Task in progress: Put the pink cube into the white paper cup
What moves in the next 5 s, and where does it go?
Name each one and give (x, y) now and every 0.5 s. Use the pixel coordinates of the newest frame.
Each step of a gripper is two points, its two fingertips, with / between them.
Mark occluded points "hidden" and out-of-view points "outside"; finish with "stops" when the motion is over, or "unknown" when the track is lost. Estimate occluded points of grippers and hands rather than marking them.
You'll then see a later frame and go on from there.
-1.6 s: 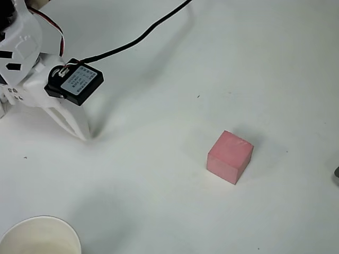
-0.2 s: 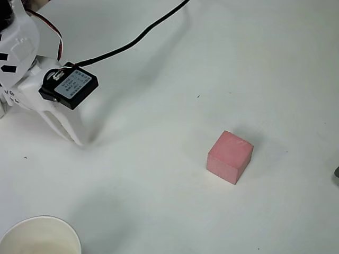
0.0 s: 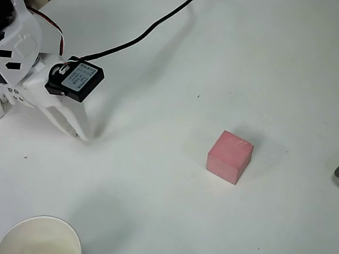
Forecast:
white robot gripper: (75, 136)/(87, 140) (94, 131)/(112, 135) (113, 126)/(138, 130) (135, 129)/(170, 131) (158, 134)/(204, 134) (183, 138)/(235, 135) (197, 142)/(251, 140) (200, 142)/(256, 146) (201, 140)/(257, 146) (199, 146)/(254, 153) (194, 146)/(249, 155)

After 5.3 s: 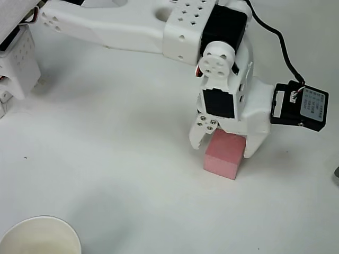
pink cube: (225, 153) (225, 148) (222, 141) (204, 149) (177, 148) (139, 140) (107, 148) (78, 164) (51, 183) (39, 213) (37, 241)
white robot gripper: (197, 149)/(247, 158) (204, 145)/(246, 152) (203, 139)/(245, 146) (183, 146)/(226, 155) (156, 141)/(200, 155) (117, 129)/(162, 146) (83, 137)/(129, 156) (54, 151)/(100, 173) (28, 167)/(73, 192) (17, 196)/(61, 222) (16, 222)/(61, 249)

